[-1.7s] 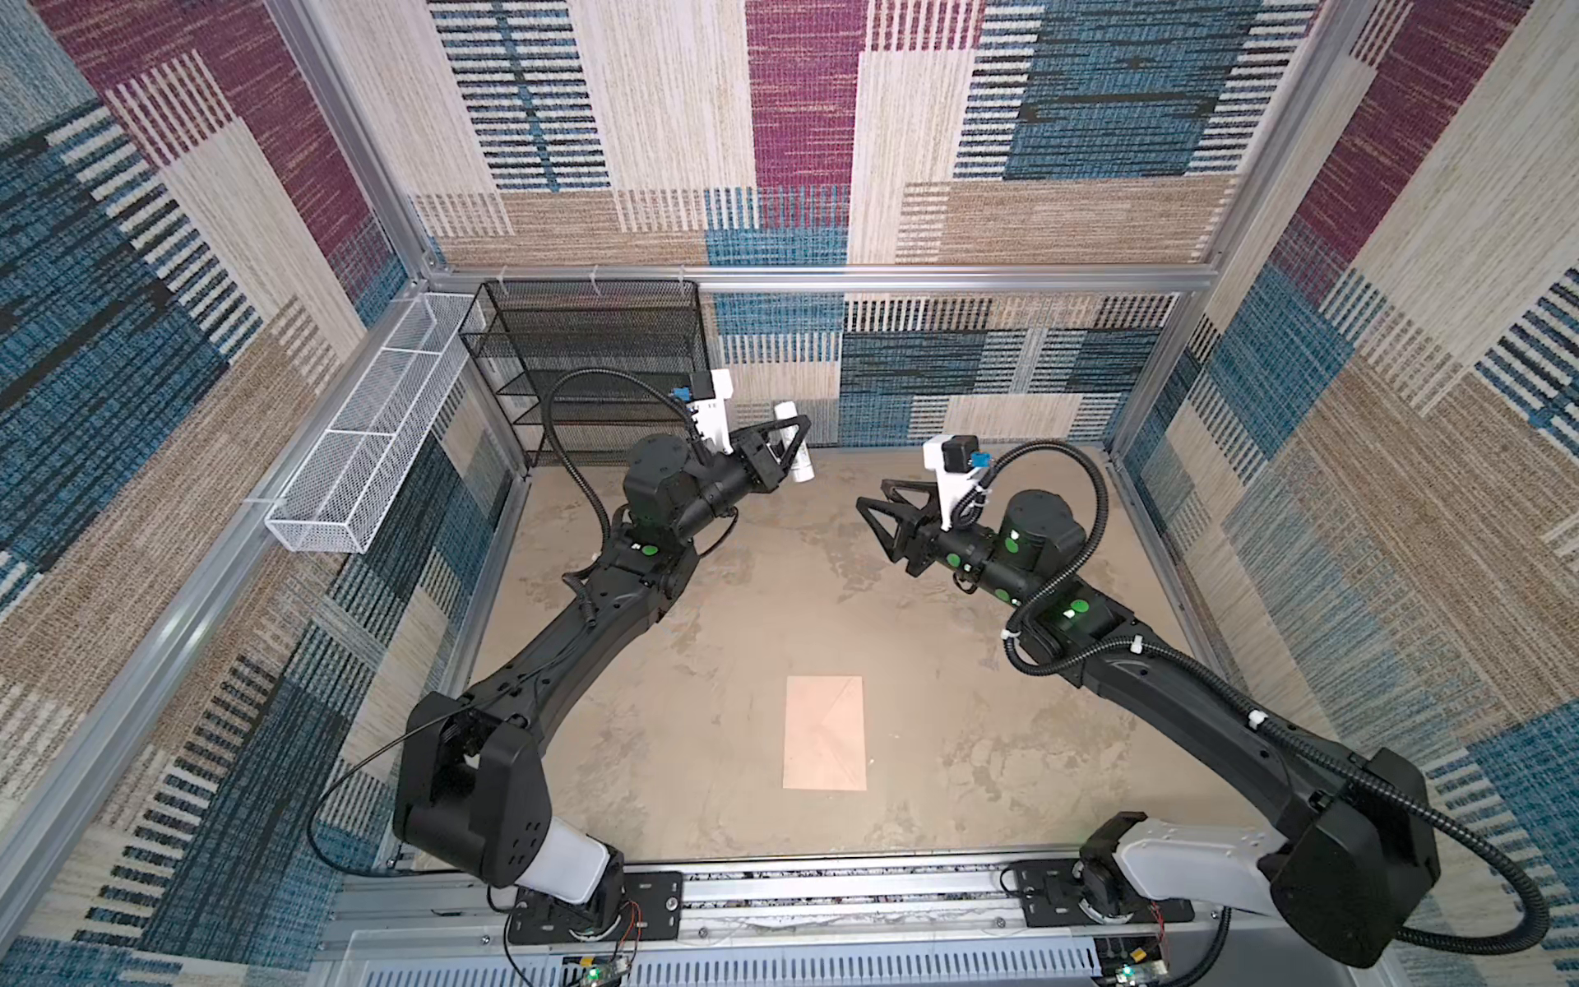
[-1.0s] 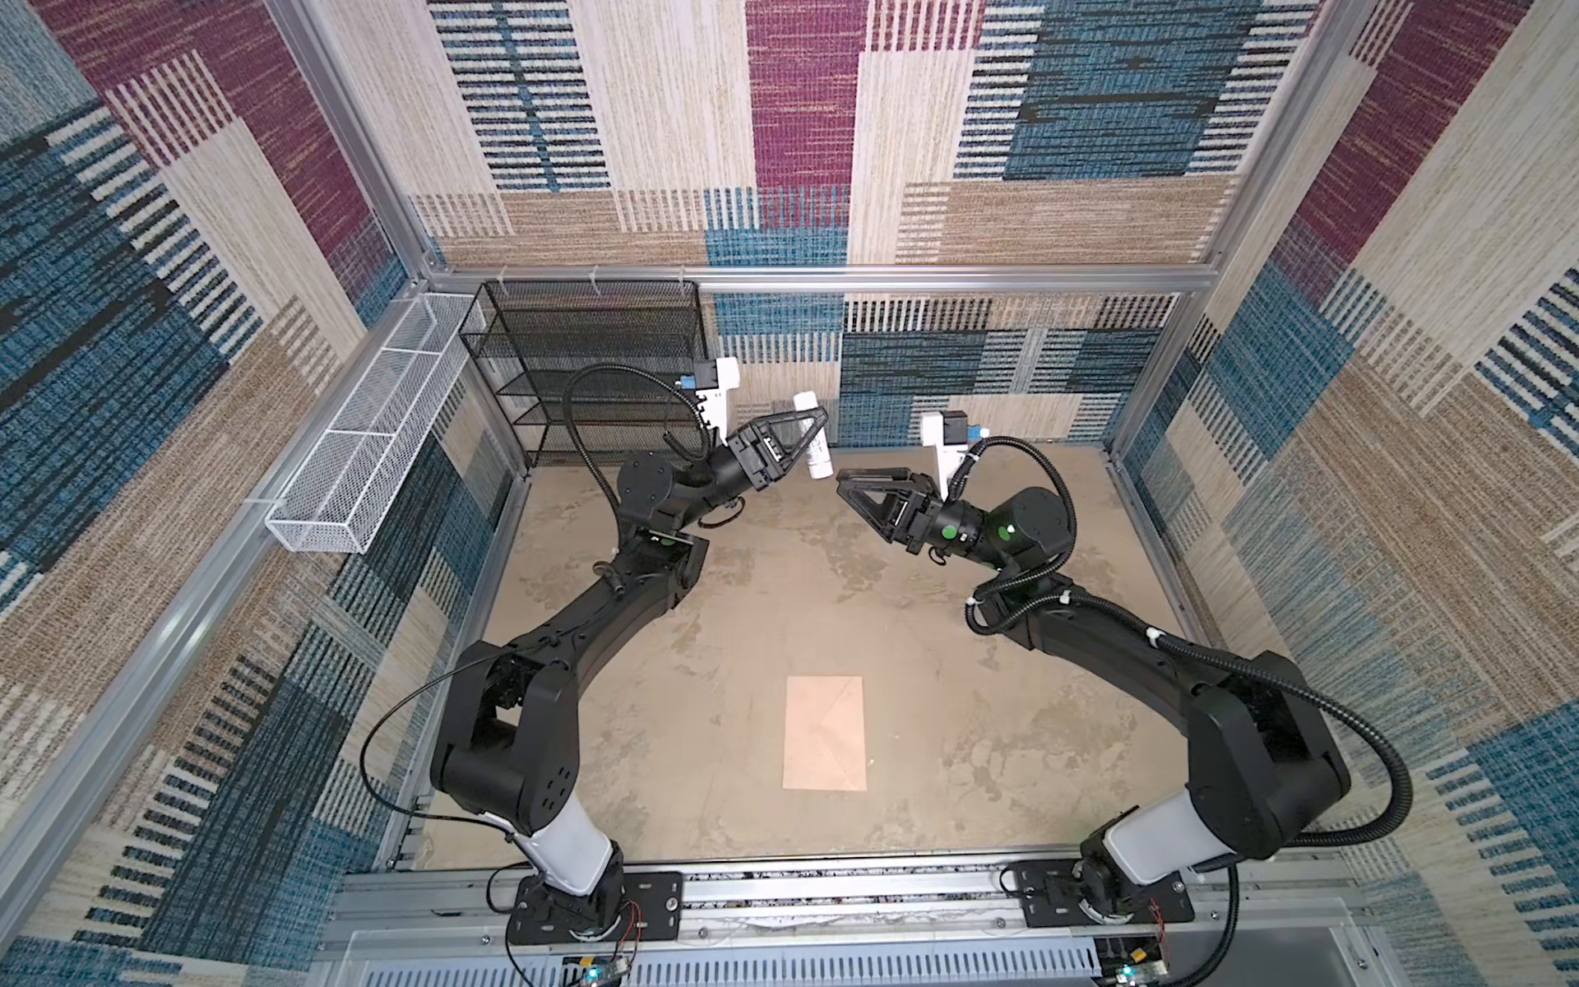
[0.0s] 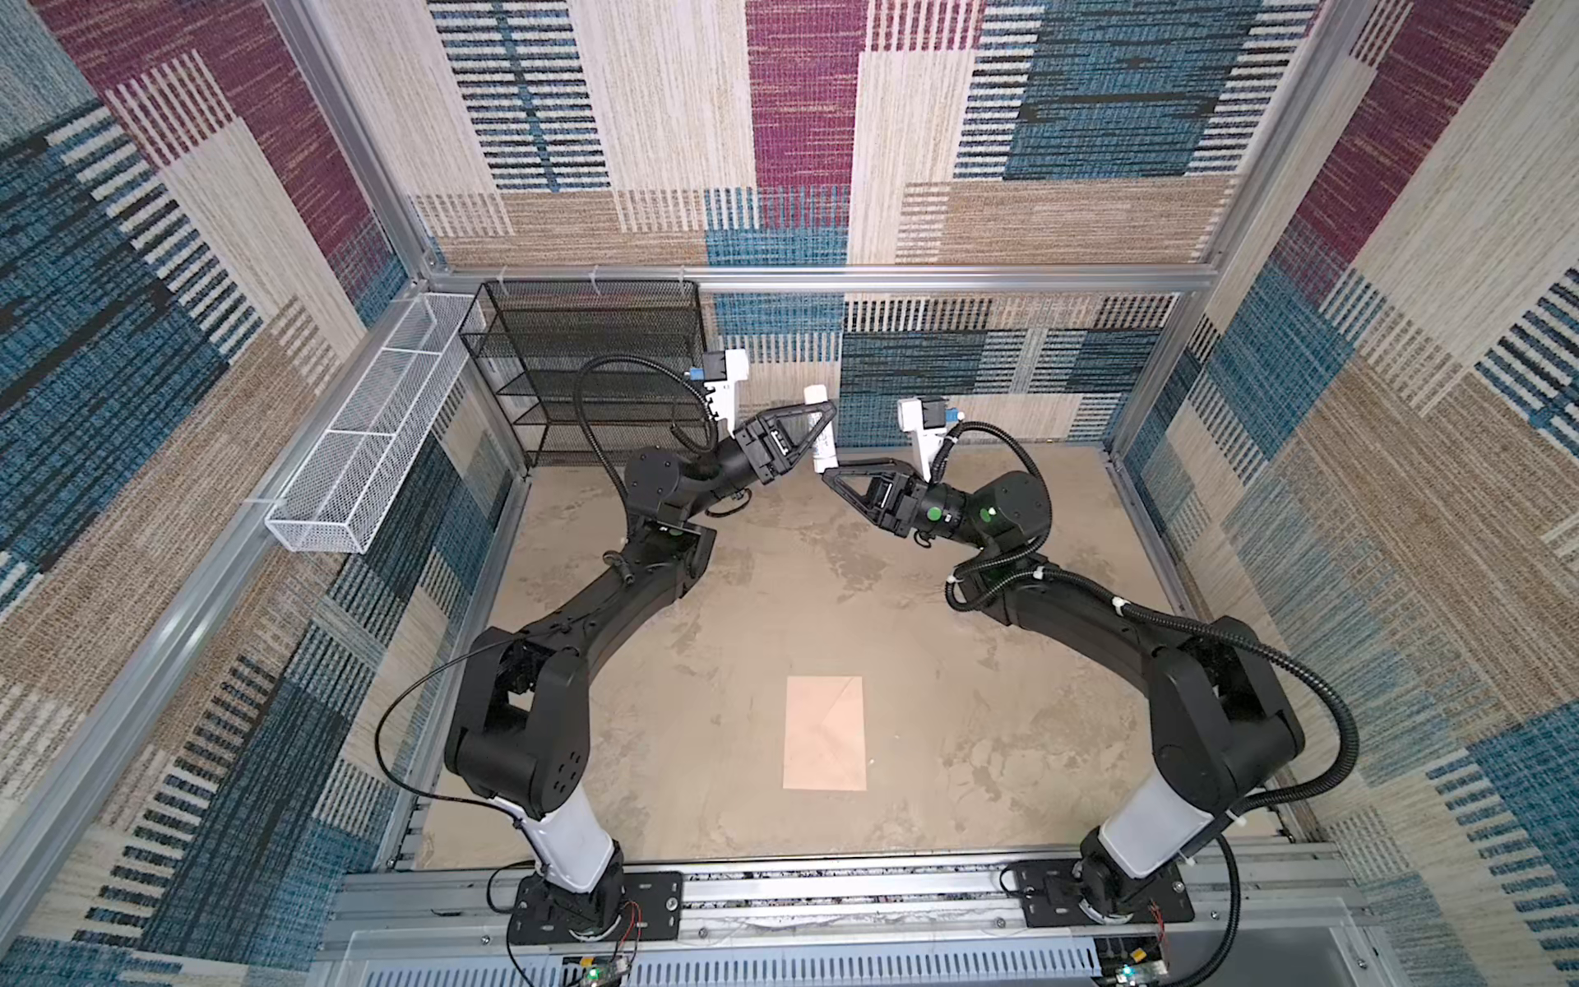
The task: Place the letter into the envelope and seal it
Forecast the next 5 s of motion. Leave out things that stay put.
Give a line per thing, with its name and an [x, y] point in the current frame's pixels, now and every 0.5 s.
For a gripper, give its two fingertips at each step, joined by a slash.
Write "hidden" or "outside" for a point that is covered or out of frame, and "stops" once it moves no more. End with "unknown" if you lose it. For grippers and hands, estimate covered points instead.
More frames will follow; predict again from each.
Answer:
robot's left gripper: [834, 408]/[834, 409] [840, 417]/[841, 418] [838, 417]/[839, 418] [837, 418]/[838, 420] [831, 400]/[837, 403] [829, 394]/[838, 396] [813, 412]/[821, 411] [799, 387]/[801, 385] [820, 390]/[820, 390] [835, 394]/[834, 395] [839, 397]/[838, 398]
robot's right gripper: [824, 474]/[823, 469] [823, 474]/[821, 468] [831, 481]/[829, 476] [827, 477]/[826, 474] [817, 456]/[821, 452] [815, 450]/[829, 444] [825, 446]/[863, 433] [848, 462]/[860, 453] [829, 459]/[828, 451] stops

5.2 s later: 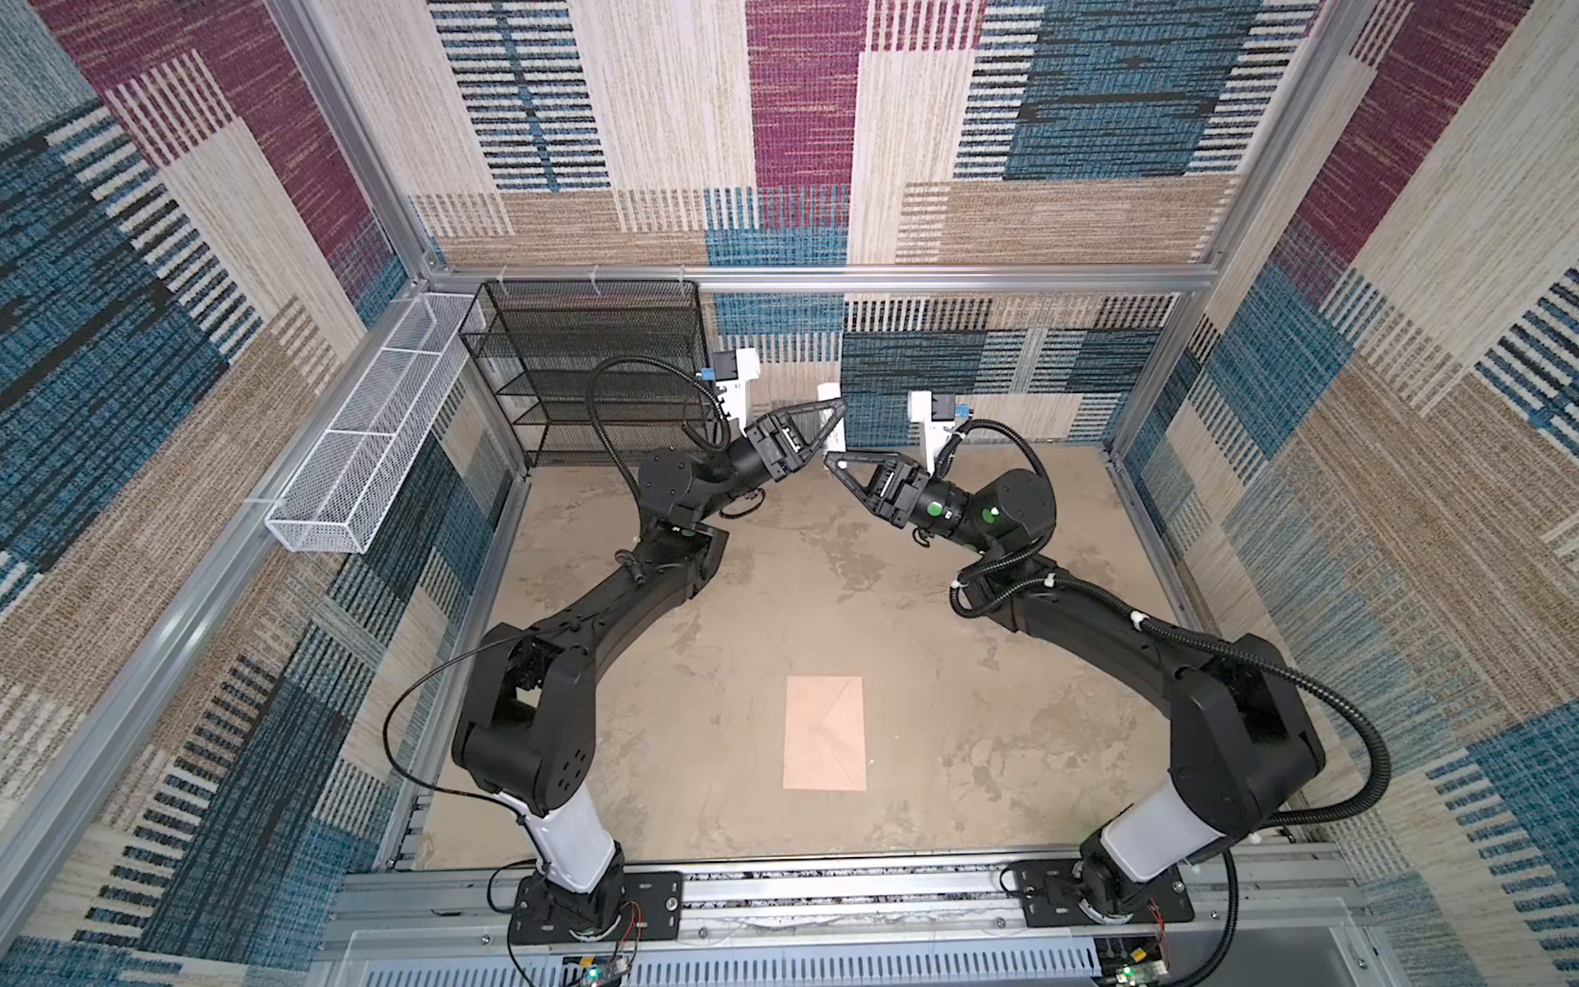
robot's right gripper: [828, 456]/[827, 452] [835, 465]/[837, 459] [837, 472]/[838, 468] [834, 465]/[836, 463] [828, 456]/[839, 453] [823, 457]/[841, 452] [837, 483]/[873, 468] [848, 484]/[858, 474] [846, 473]/[845, 467] stops

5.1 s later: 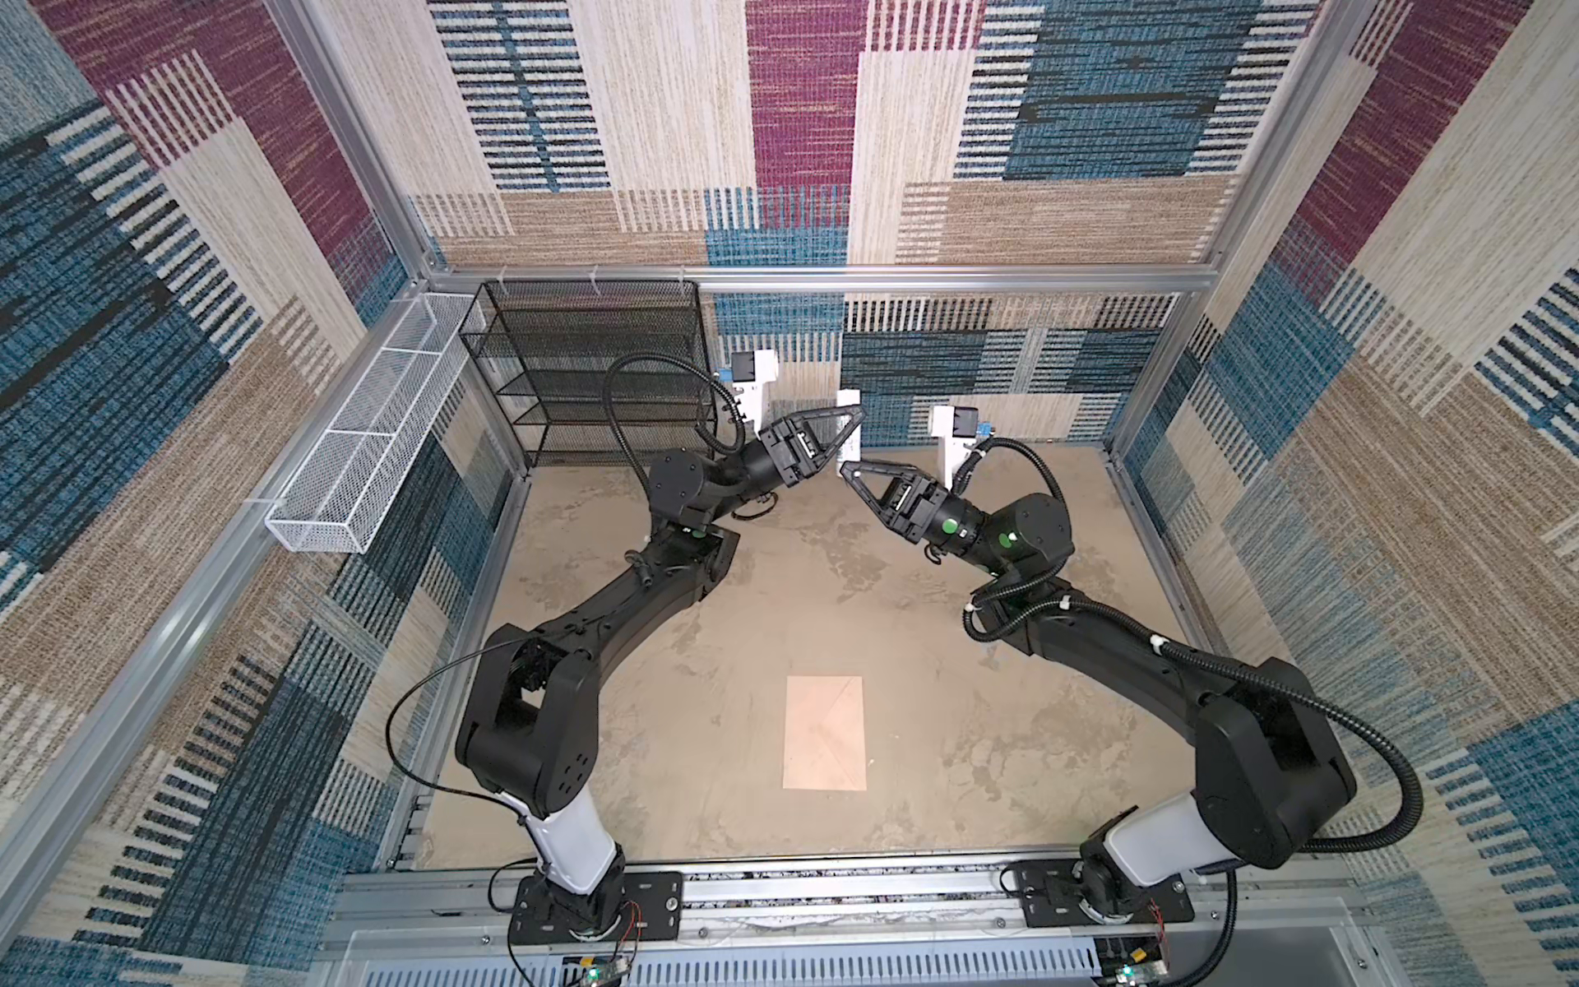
white glue stick: [849, 432] [851, 430] [845, 427] [848, 431] [853, 446] [850, 450] [844, 454] [824, 479] [811, 492] [826, 523] [846, 550]
robot's left gripper: [861, 409]/[861, 410] [863, 404]/[863, 405] [859, 405]/[860, 406] [858, 410]/[863, 412] [864, 431]/[871, 435] [861, 443]/[871, 448] [852, 439]/[863, 444] [813, 441]/[825, 444] [813, 467]/[825, 471] [833, 505]/[843, 512] [856, 531]/[866, 542]
robot's right gripper: [844, 467]/[842, 463] [844, 472]/[843, 468] [841, 467]/[840, 464] [840, 467]/[843, 465] [852, 483]/[862, 480] [853, 490]/[866, 486] [838, 491]/[854, 484] [873, 538]/[912, 522] [914, 489]/[951, 487] [907, 498]/[938, 505] [917, 504]/[949, 512]

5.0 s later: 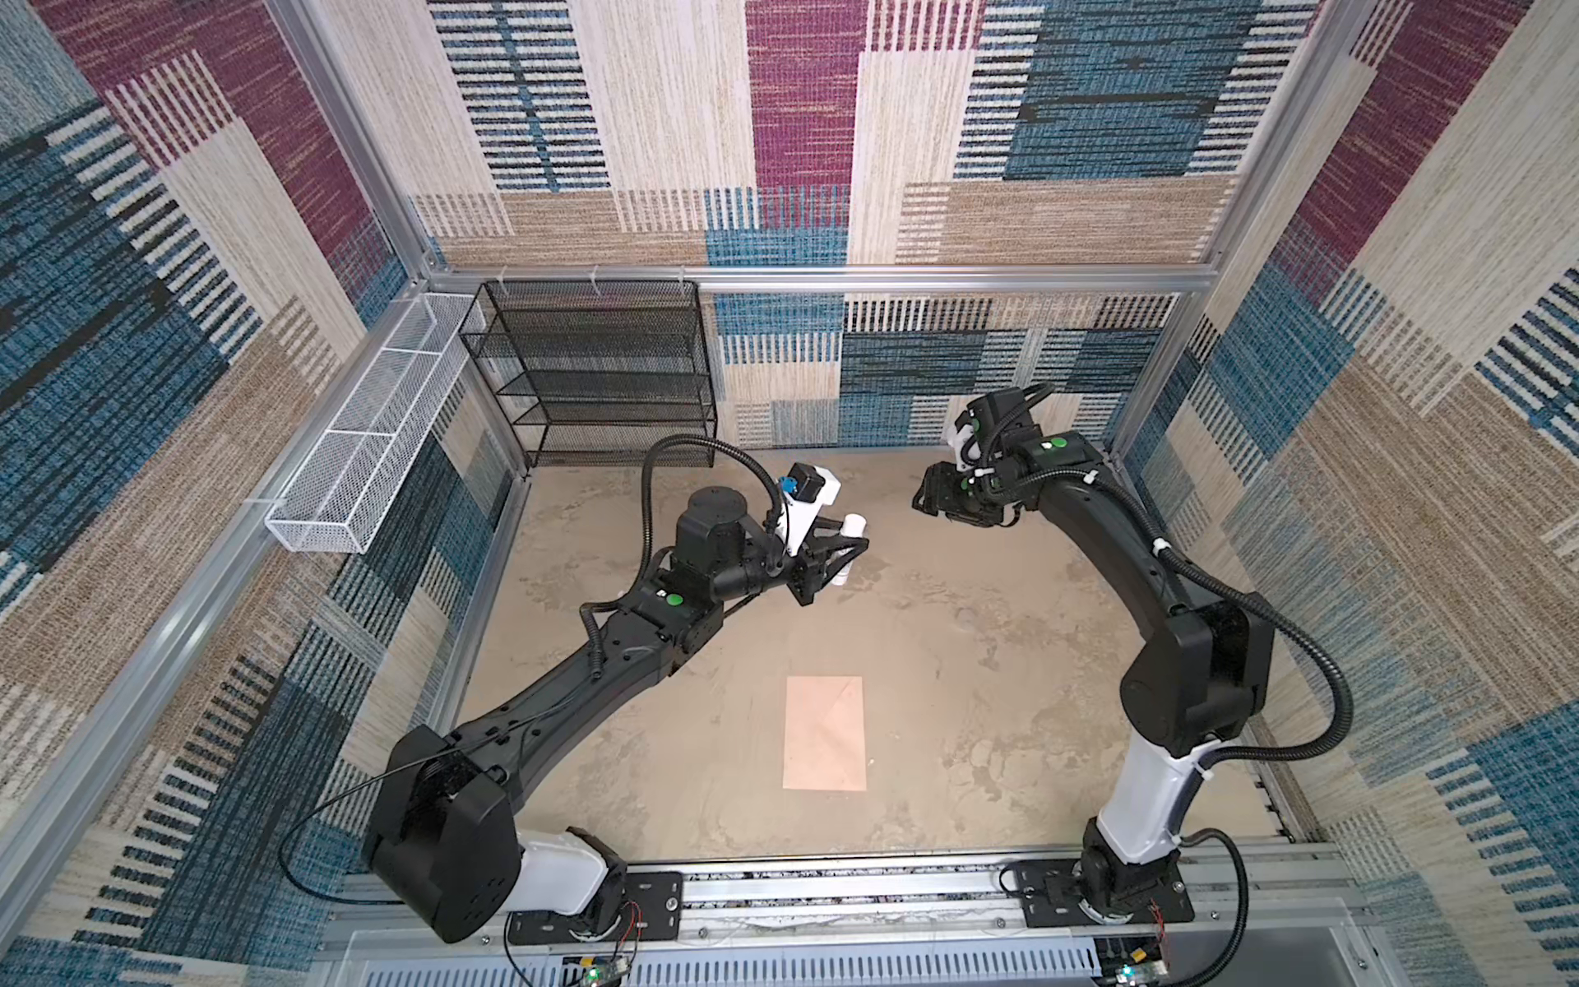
white glue stick: [846, 550] [851, 575] [846, 592] [846, 597] [847, 595] [848, 594] [845, 593] [841, 591] [818, 587] [789, 586] [797, 593]
translucent glue cap: [967, 614] [967, 614] [967, 614] [967, 614] [967, 614] [966, 613] [959, 598] [952, 584] [924, 556] [877, 535] [858, 552]
robot's left gripper: [856, 531]/[866, 542] [863, 558]/[872, 570] [858, 576]/[867, 588] [858, 580]/[867, 592] [859, 579]/[868, 591] [861, 579]/[870, 590] [862, 578]/[871, 590] [861, 578]/[870, 590] [823, 560]/[832, 572] [799, 575]/[807, 589] [808, 573]/[816, 588]
robot's right gripper: [917, 504]/[950, 512] [950, 572]/[985, 578] [952, 605]/[984, 610] [949, 616]/[976, 620] [955, 617]/[976, 620] [959, 611]/[973, 613] [959, 612]/[974, 614] [959, 607]/[974, 608] [915, 540]/[926, 545] [884, 524]/[890, 533] [863, 541]/[867, 550]

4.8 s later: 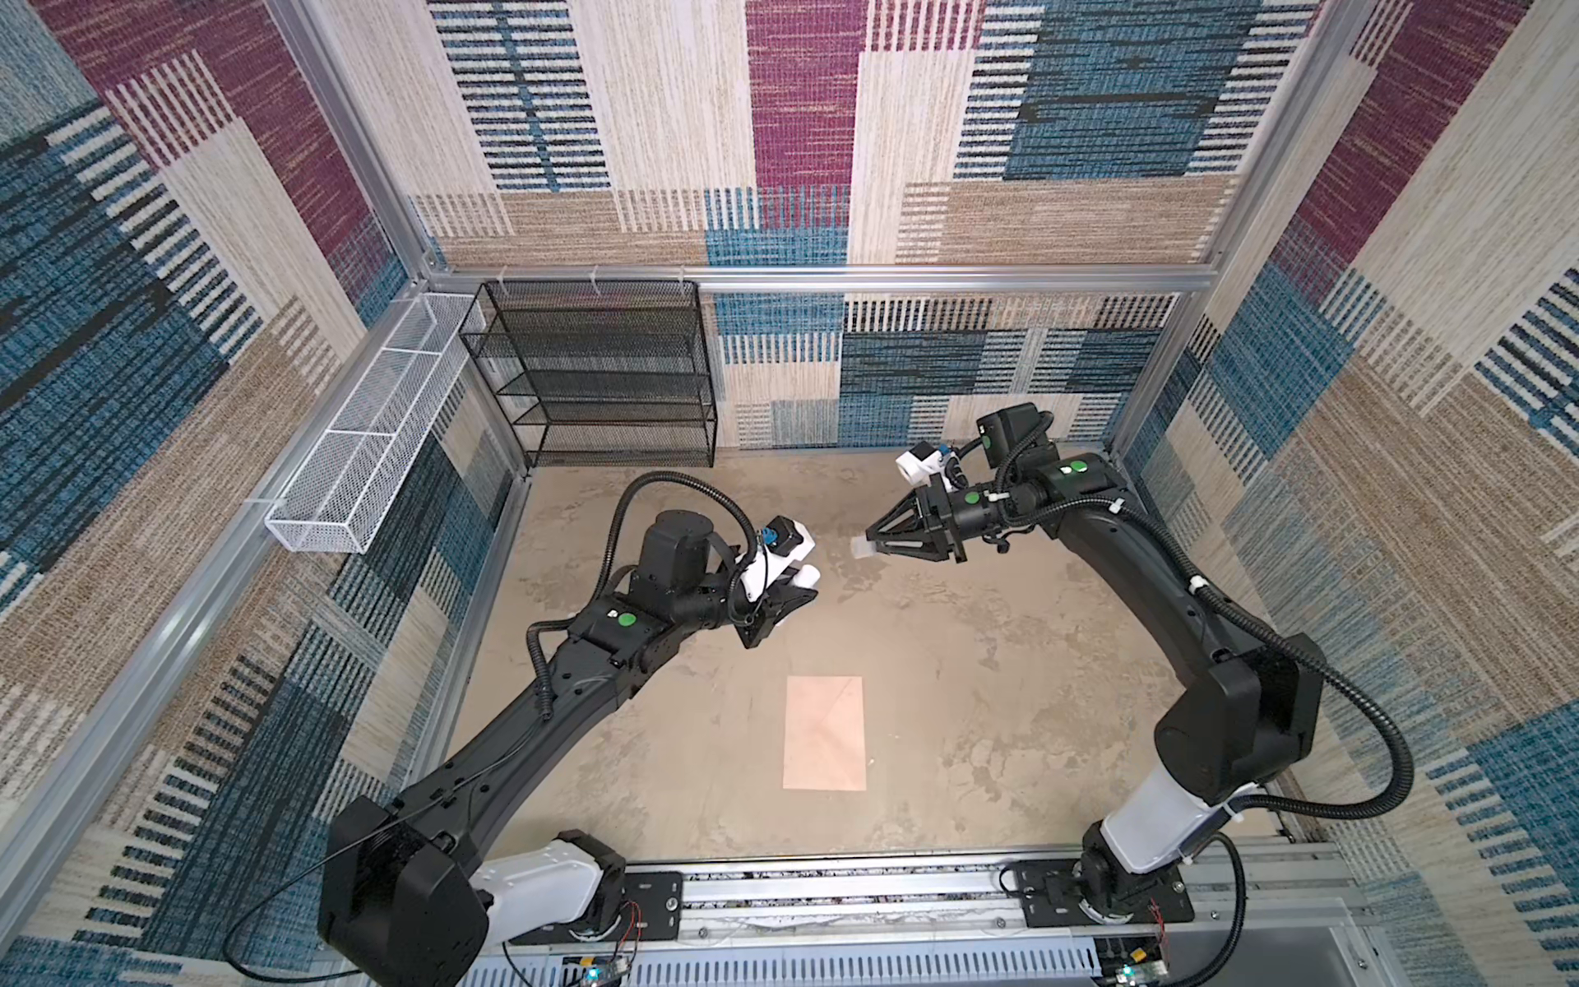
translucent glue cap: [861, 545] [854, 563] [847, 569] [841, 574] stops
robot's right gripper: [868, 535]/[873, 545] [859, 552]/[863, 561] [851, 558]/[855, 567] [848, 563]/[853, 573] [841, 564]/[847, 574] [836, 559]/[843, 568] [831, 553]/[837, 561] [834, 563]/[842, 573] stops

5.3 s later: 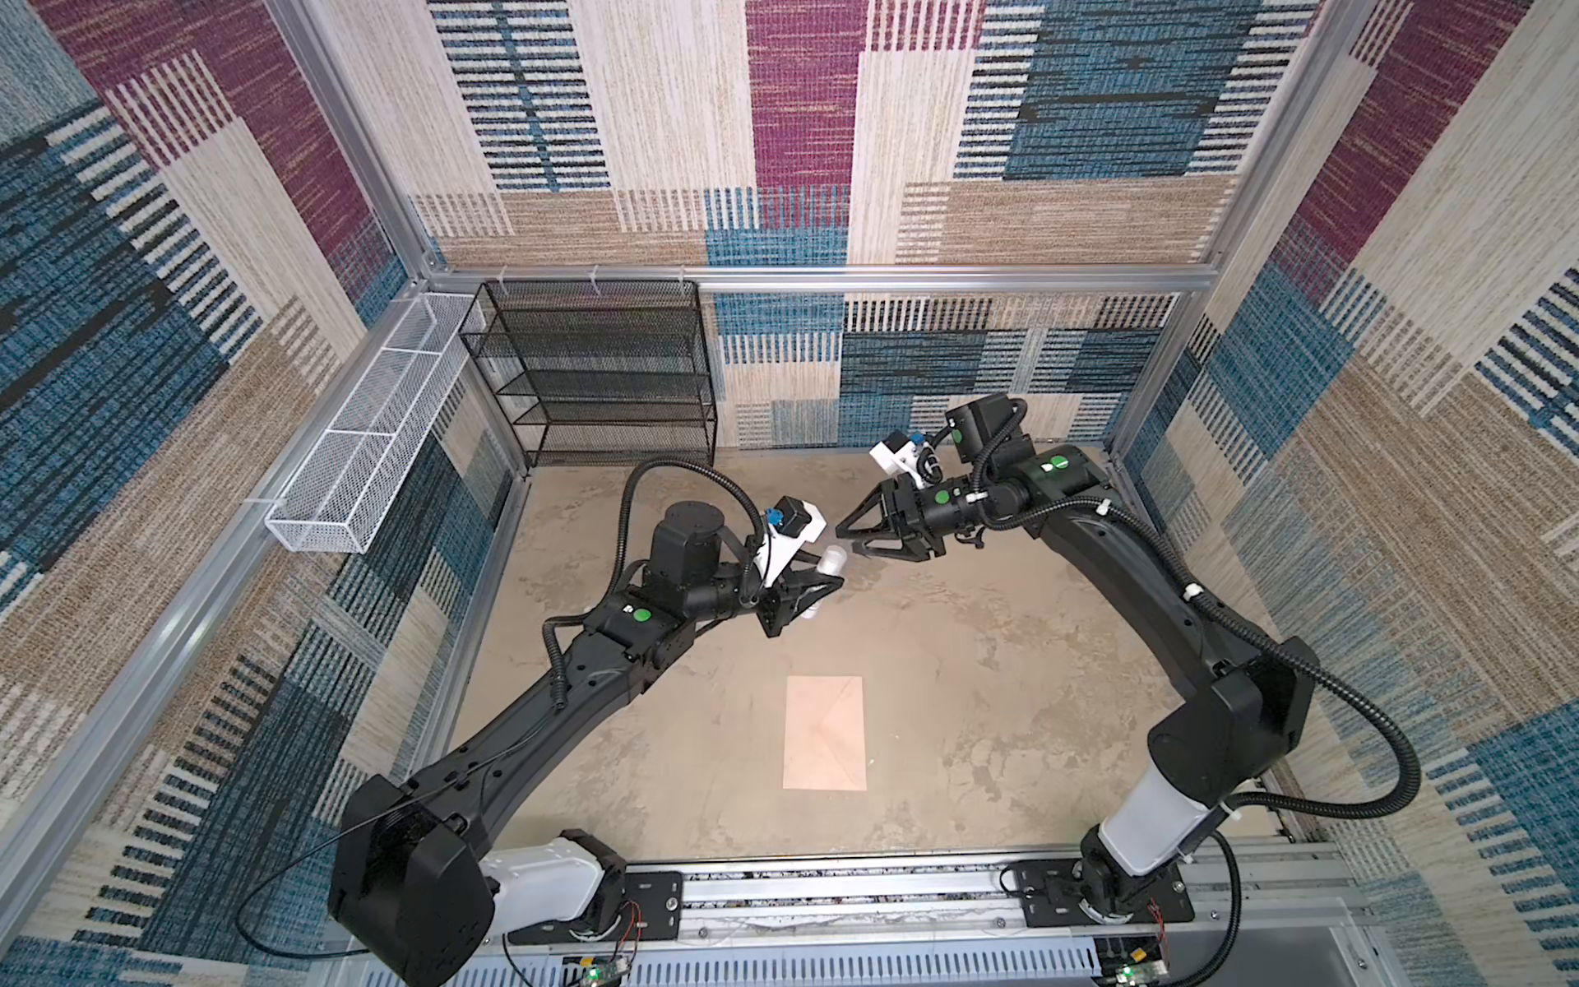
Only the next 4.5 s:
white glue stick: [822, 585] [826, 570] [832, 547] [836, 542] [839, 542] [840, 545] [840, 536] [834, 517] [844, 493] [849, 482]
translucent glue cap: [834, 560] [836, 543] [841, 520] [842, 515] [846, 515] [849, 518] [847, 509] [837, 490] [842, 463] [842, 452]
robot's left gripper: [832, 567]/[840, 580] [836, 549]/[845, 562] [844, 525]/[853, 537] [846, 524]/[855, 536] [849, 520]/[858, 532] [851, 525]/[860, 536] [850, 527]/[859, 537] [844, 503]/[853, 512] [850, 464]/[858, 472] [855, 464]/[863, 471]
robot's right gripper: [838, 532]/[855, 548] [839, 536]/[857, 559] [841, 545]/[856, 571] [854, 502]/[868, 526] [849, 508]/[864, 531] [849, 520]/[859, 534] [856, 476]/[875, 497] [872, 517]/[891, 538] [856, 545]/[873, 564] [851, 521]/[864, 539]

